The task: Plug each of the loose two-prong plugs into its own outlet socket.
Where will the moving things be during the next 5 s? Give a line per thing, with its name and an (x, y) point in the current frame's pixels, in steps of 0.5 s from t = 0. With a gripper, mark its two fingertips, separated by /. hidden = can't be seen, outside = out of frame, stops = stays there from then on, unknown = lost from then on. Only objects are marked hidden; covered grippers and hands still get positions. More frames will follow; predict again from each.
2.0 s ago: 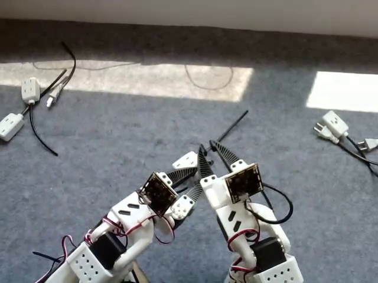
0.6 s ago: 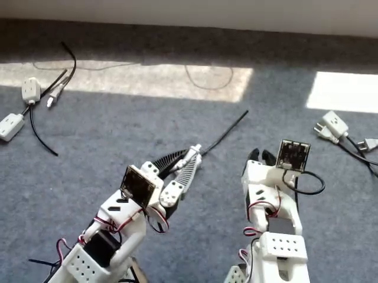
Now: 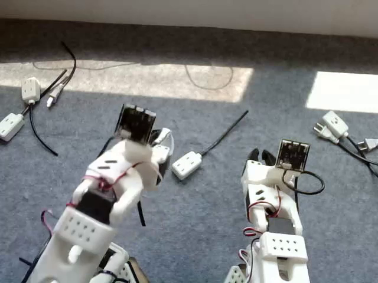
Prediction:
white two-prong plug with black cord: (161, 138) (158, 157) (169, 166) (174, 170) (175, 170) (178, 171) (182, 167) (185, 163) stops
left gripper: (159, 131)/(169, 134) (154, 151)/(162, 149) (164, 161)/(172, 157) (169, 166)/(177, 161) (171, 167)/(179, 162) (175, 169)/(183, 164) (175, 168)/(186, 163) (175, 166)/(191, 161) (174, 168)/(205, 156) (157, 158)/(198, 138) (71, 102)/(108, 64)

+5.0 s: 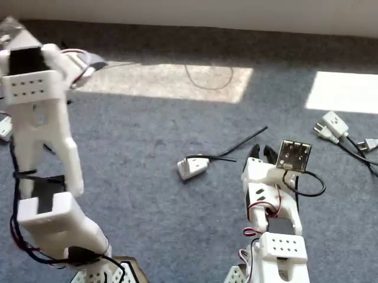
white outlet socket with black cord: (193, 167) (193, 167) (190, 165) (180, 160) (184, 146) (207, 90) (228, 86) (230, 93) stops
white two-prong plug with black cord: (187, 165) (186, 164) (179, 158) (164, 149) (166, 142) (188, 92) (210, 87) (212, 94) stops
left gripper: (71, 102)/(108, 64) (32, 177)/(65, 138) (72, 191)/(100, 158) (72, 191)/(100, 158) (72, 191)/(100, 158) (73, 191)/(101, 158) (75, 190)/(104, 158) stops
right gripper: (258, 144)/(266, 146) (236, 150)/(254, 155) (205, 139)/(228, 148) (172, 149)/(192, 162) (178, 138)/(193, 150) (202, 86)/(216, 97) (224, 79)/(239, 90) (234, 75)/(251, 86) (261, 80)/(279, 90) outside outside

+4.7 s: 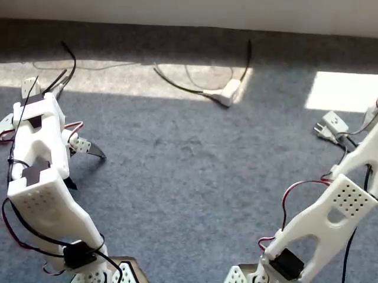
white two-prong plug with black cord: hidden hidden (370, 144) (370, 144) (369, 139) (364, 133) (361, 132) stops
right gripper: outside outside outside outside outside outside outside outside outside (195, 170)/(215, 171) (208, 166)/(226, 167)

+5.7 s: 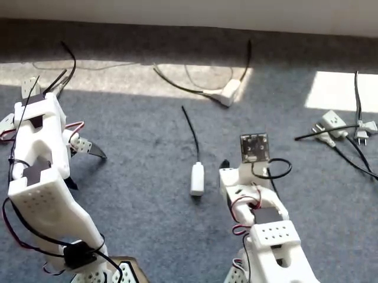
white outlet socket with black cord: (197, 178) (197, 178) (200, 178) (210, 178) stops
left gripper: (77, 189)/(107, 157) (77, 189)/(107, 157) (77, 189)/(107, 157) (78, 188)/(107, 157) (79, 182)/(108, 152) (40, 106)/(80, 76) (37, 94)/(74, 71) (37, 93)/(74, 76) (48, 104)/(83, 92) (48, 99)/(60, 102) (50, 95)/(61, 100)
right gripper: (226, 160)/(242, 162) (182, 166)/(203, 163) (177, 186)/(197, 182) (216, 174)/(235, 173) (264, 173)/(283, 176) (252, 195)/(271, 198) stops

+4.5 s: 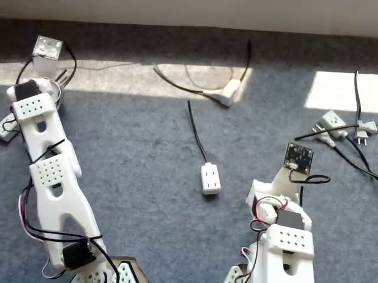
white two-prong plug with black cord: (56, 93) (57, 93) (57, 87) (57, 81) (53, 120) (86, 174) (83, 176) stops
left gripper: (48, 99)/(60, 102) (50, 95)/(61, 100) (50, 88)/(61, 93) (50, 81)/(60, 87) (46, 117)/(53, 125) (79, 173)/(86, 181) (76, 176)/(82, 183) (76, 173)/(83, 182) (78, 174)/(89, 186) (75, 174)/(84, 183) (73, 173)/(80, 181)

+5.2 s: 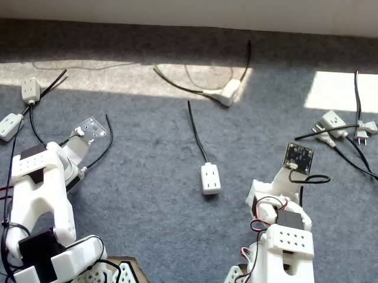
white two-prong plug with black cord: (80, 173) (80, 173) (80, 173) (80, 173) hidden hidden hidden (74, 153) (71, 158) stops
left gripper: (72, 173)/(79, 181) (72, 173)/(80, 182) (74, 173)/(81, 182) (77, 169)/(84, 176) (96, 145)/(102, 150) (114, 121)/(121, 124) (103, 125)/(110, 127) (67, 154)/(75, 160) (63, 158)/(70, 165) stops

